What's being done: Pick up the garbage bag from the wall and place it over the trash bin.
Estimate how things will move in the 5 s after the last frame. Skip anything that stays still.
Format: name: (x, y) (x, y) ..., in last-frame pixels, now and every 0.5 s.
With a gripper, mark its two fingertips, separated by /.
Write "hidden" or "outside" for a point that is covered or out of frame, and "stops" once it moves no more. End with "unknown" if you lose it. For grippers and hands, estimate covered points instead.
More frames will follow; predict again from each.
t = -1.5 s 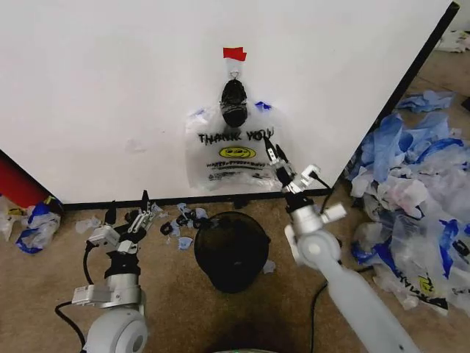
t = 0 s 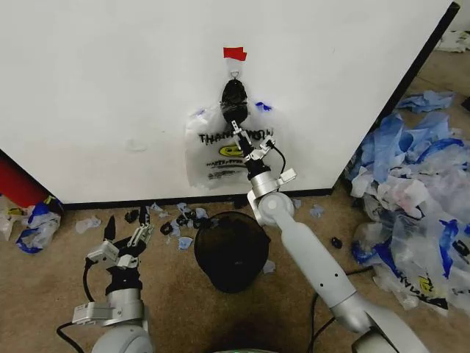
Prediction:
translucent garbage bag with blue handles: (234, 147) (234, 147) (234, 147) (234, 147) (235, 147) (235, 147) (236, 148) (236, 155) (241, 162) (251, 168) (257, 178)
robot's left gripper: (114, 217)/(141, 204) (116, 221)/(144, 209) (121, 224)/(148, 212) (121, 225)/(148, 214) (122, 222)/(149, 211) (123, 221)/(150, 210) (121, 220)/(147, 208) stops
robot's right gripper: (238, 124)/(231, 113) (237, 119)/(231, 109) (238, 113)/(235, 109) (239, 115)/(239, 115) (247, 130)/(247, 130) (250, 155)/(250, 155) (257, 173)/(257, 173) (257, 209)/(257, 209) (264, 236)/(264, 237) (272, 253)/(272, 253) (276, 281)/(276, 281)

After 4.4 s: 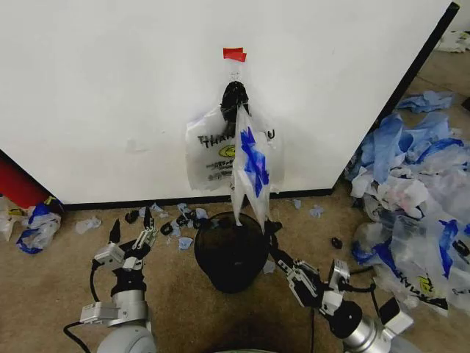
translucent garbage bag with blue handles: (250, 165) (256, 178) (260, 180) (260, 185) (255, 181) (242, 172) (234, 172) stops
robot's left gripper: (119, 220)/(146, 209) (119, 221)/(145, 210) (120, 223)/(147, 211) (124, 225)/(151, 213) (124, 222)/(151, 211) (127, 204)/(154, 195) (177, 181)/(205, 186) (188, 172)/(215, 180) (212, 175)/(239, 189) (230, 168)/(256, 185) (235, 172)/(258, 191)
robot's right gripper: (271, 249)/(271, 249) (277, 277)/(277, 277) (277, 292)/(277, 293) (278, 307)/(278, 308) (275, 257)/(275, 257) (256, 215)/(256, 215) (236, 231)/(236, 231) (232, 225)/(232, 225) (237, 222)/(237, 222) (240, 223)/(240, 223) (244, 222)/(244, 222)

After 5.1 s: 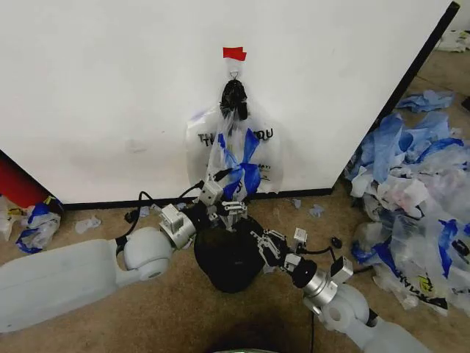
translucent garbage bag with blue handles: (234, 171) (234, 171) (235, 170) (232, 170) (228, 170) (225, 169) (218, 168) (213, 166) (210, 165) stops
robot's left gripper: (232, 169)/(255, 188) (229, 167)/(249, 185) (235, 171)/(242, 177) (230, 169)/(232, 171) (206, 161)/(208, 162) (196, 163)/(199, 164) (192, 162)/(194, 163) (187, 157)/(190, 158) (182, 157)/(184, 158) stops
robot's right gripper: (245, 222)/(245, 222) (247, 222)/(246, 222) (245, 224)/(245, 224) (243, 228)/(243, 228) (243, 228)/(243, 228) (245, 225)/(245, 225) (259, 222)/(256, 227) (281, 169)/(267, 182) (237, 164)/(220, 173) (228, 167)/(211, 174) (221, 166)/(207, 172)

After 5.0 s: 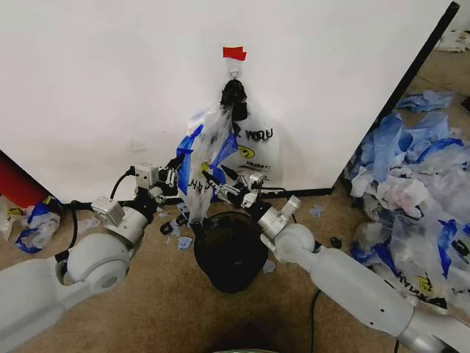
translucent garbage bag with blue handles: (207, 163) (205, 163) (203, 163) (204, 163) (224, 164) (233, 165) (239, 171) (241, 179) (240, 186) (239, 193) (238, 197)
robot's left gripper: (183, 155)/(183, 155) (173, 149)/(173, 149) (174, 149)/(174, 149) (172, 151)/(172, 151) (178, 149)/(178, 149) (179, 150)/(179, 150) (189, 159)/(189, 159) (194, 178)/(194, 179) (195, 201)/(195, 201) (195, 205)/(195, 205) (195, 213)/(195, 213)
robot's right gripper: (221, 166)/(207, 172) (213, 167)/(207, 169) (215, 169)/(215, 169) (228, 160)/(228, 160) (266, 159)/(265, 159) (285, 156)/(285, 156) (291, 174)/(291, 174) (287, 193)/(287, 193) (283, 204)/(282, 204) (281, 213)/(281, 213) (279, 221)/(279, 221)

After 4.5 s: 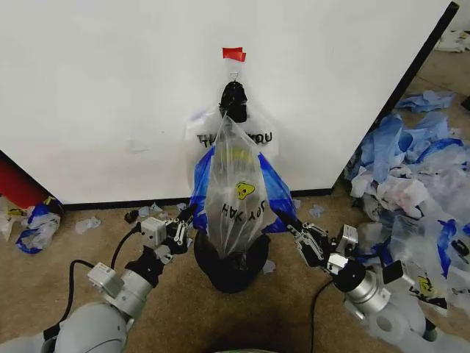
translucent garbage bag with blue handles: (239, 193) (238, 197) (237, 200) (238, 206) (238, 212) (233, 218) (230, 229) (233, 233) (234, 229) (233, 233) (235, 245)
robot's left gripper: (195, 205)/(195, 205) (195, 213)/(195, 213) (196, 215)/(196, 216) (197, 221)/(197, 221) (193, 179)/(194, 179) (190, 174)/(190, 174) (195, 201)/(195, 201) (190, 218)/(190, 218) (186, 206)/(186, 206) (186, 228)/(186, 228) (179, 248)/(179, 248)
robot's right gripper: (281, 213)/(281, 213) (279, 221)/(279, 221) (278, 227)/(278, 227) (278, 227)/(278, 227) (286, 199)/(286, 199) (275, 208)/(275, 209) (267, 217)/(267, 217) (275, 218)/(275, 218) (285, 211)/(285, 211) (282, 227)/(282, 227) (292, 246)/(292, 247)

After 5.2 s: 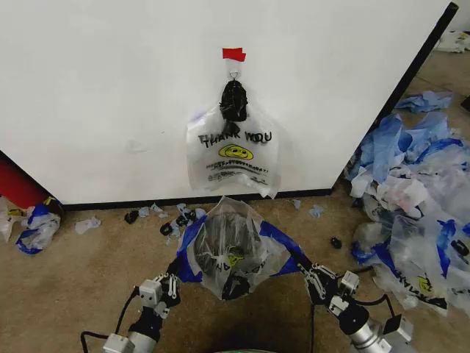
translucent garbage bag with blue handles: (236, 249) (238, 254) (240, 258) (242, 260) (242, 260) (240, 254) (241, 253) (239, 253) (237, 253) (235, 252) (234, 249)
robot's left gripper: (180, 257)/(180, 257) (184, 268)/(184, 268) (187, 277)/(188, 277) (190, 275)/(190, 275) (195, 272)/(195, 272) (194, 266)/(194, 266) (200, 265)/(200, 265) (191, 279)/(191, 279) (182, 280)/(182, 280) (176, 269)/(176, 269) (172, 261)/(172, 261)
robot's right gripper: (293, 252)/(293, 252) (300, 260)/(300, 260) (302, 264)/(302, 264) (300, 257)/(300, 258) (296, 256)/(296, 256) (292, 253)/(292, 253) stops

